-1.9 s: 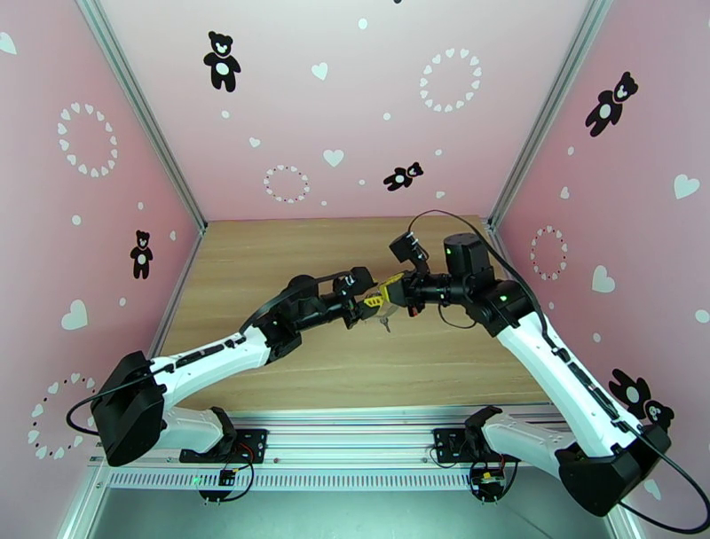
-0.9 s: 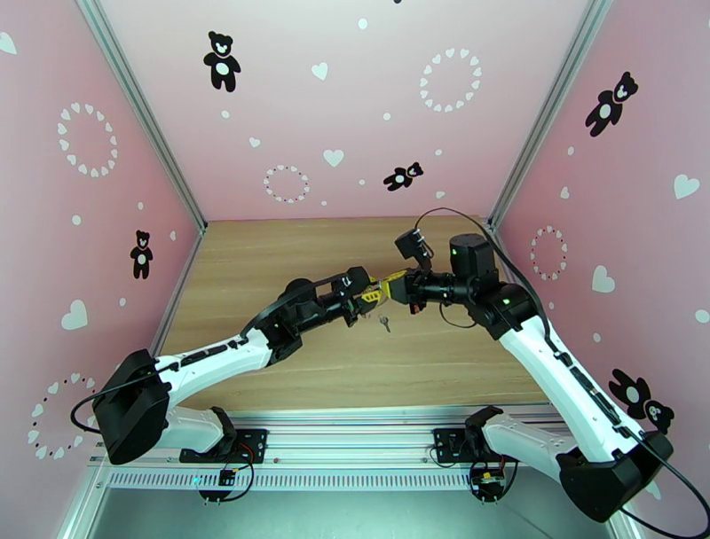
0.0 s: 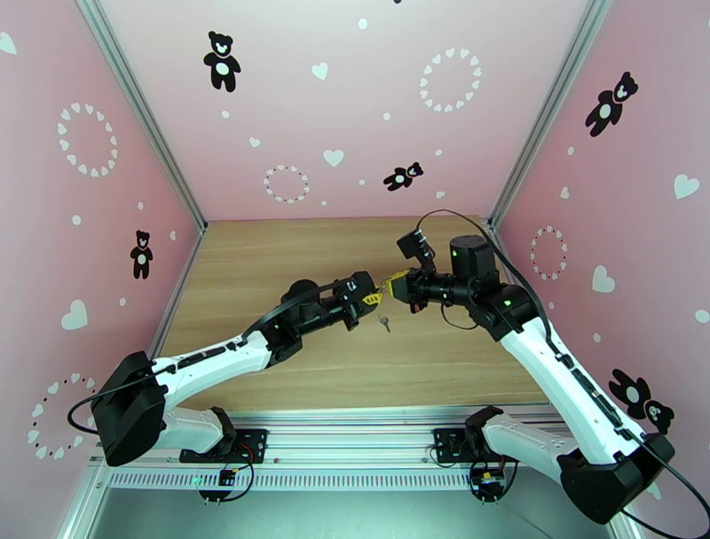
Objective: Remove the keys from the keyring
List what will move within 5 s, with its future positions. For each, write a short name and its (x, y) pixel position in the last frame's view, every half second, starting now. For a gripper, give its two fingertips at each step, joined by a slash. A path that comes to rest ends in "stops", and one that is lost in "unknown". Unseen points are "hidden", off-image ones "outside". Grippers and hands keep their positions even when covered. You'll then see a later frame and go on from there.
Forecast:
metal key holder plate with rings: (368, 297) (379, 304) (378, 299) (371, 295) (367, 295) (373, 301) (374, 308) (375, 314) (375, 316) (379, 317) (383, 319)
small silver key: (385, 284) (386, 282) (389, 279) (391, 279) (392, 284) (392, 294) (392, 297) (392, 299) (389, 297) stops
right gripper: (386, 281)/(385, 285) (387, 278)/(386, 283) (389, 277)/(388, 282) (392, 276)/(391, 281) (393, 282)/(392, 286) (392, 291)/(392, 295) (392, 295)/(392, 299) (391, 297)/(391, 302) (388, 295)/(388, 300) (384, 290)/(383, 294) (385, 290)/(385, 295)

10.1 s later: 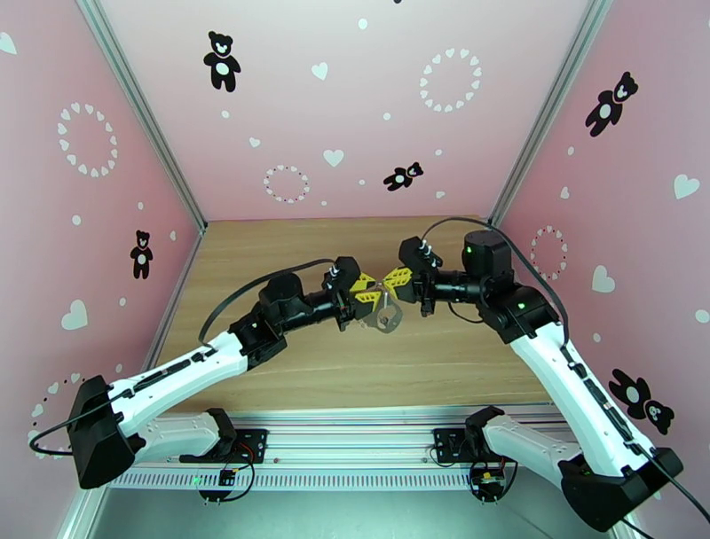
left gripper: (375, 281)/(380, 295) (375, 284)/(382, 305) (378, 283)/(383, 305) (379, 287)/(385, 305) (379, 289)/(382, 300) (379, 287)/(380, 296) (377, 284)/(378, 293) (376, 282)/(377, 290) (372, 281)/(374, 294) (363, 281)/(367, 299) (365, 282)/(369, 304)
right gripper: (384, 279)/(384, 284) (386, 284)/(386, 288) (384, 287)/(384, 292) (384, 288)/(384, 293) (382, 288)/(382, 293) (381, 288)/(381, 293) (379, 288)/(379, 293) (377, 288)/(377, 294) (372, 287)/(372, 293) (375, 295)/(375, 301) (378, 292)/(377, 297)

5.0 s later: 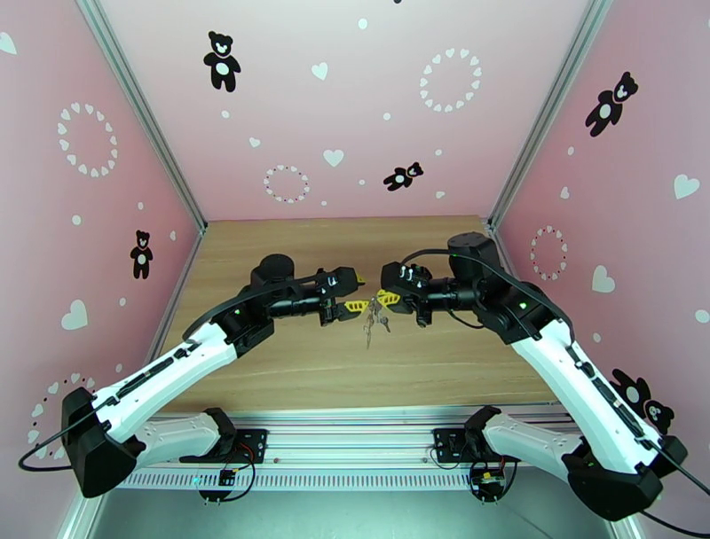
metal key holder plate with rings: (372, 321) (376, 317) (378, 319) (378, 321) (383, 319) (386, 318) (387, 318) (384, 312) (377, 305) (374, 304) (371, 300)
left gripper: (365, 282)/(369, 304) (371, 288)/(372, 309) (375, 289)/(376, 311) stops

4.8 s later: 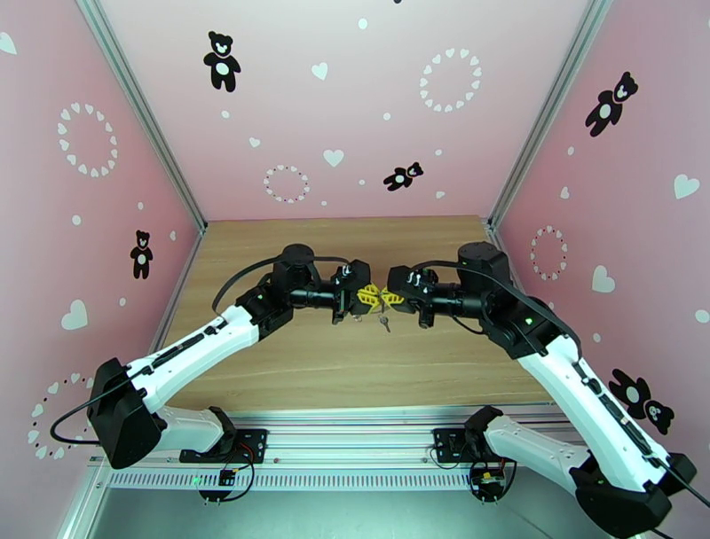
metal key holder plate with rings: (372, 303) (371, 295) (351, 281) (335, 279) (337, 288) (335, 292) (333, 297) stops
small silver key: (382, 294) (382, 297) (381, 303) (362, 319) (350, 337) (352, 340) stops
left gripper: (378, 291)/(379, 302) (378, 285)/(377, 294) (356, 262)/(356, 269) (333, 257)/(334, 262) (328, 267)/(330, 272) (322, 273)/(327, 280) (316, 280)/(323, 287) (295, 276)/(307, 283) (254, 256)/(273, 263) (245, 273)/(266, 277) (235, 291)/(260, 291)
right gripper: (383, 291)/(382, 295) (382, 294)/(382, 298) (383, 296)/(383, 300) (366, 311)/(367, 315) (353, 328)/(355, 333) (357, 325)/(360, 332) (361, 321)/(364, 331) (382, 306)/(385, 317) (426, 273)/(428, 284) (425, 286)/(427, 297) (424, 298)/(426, 309)

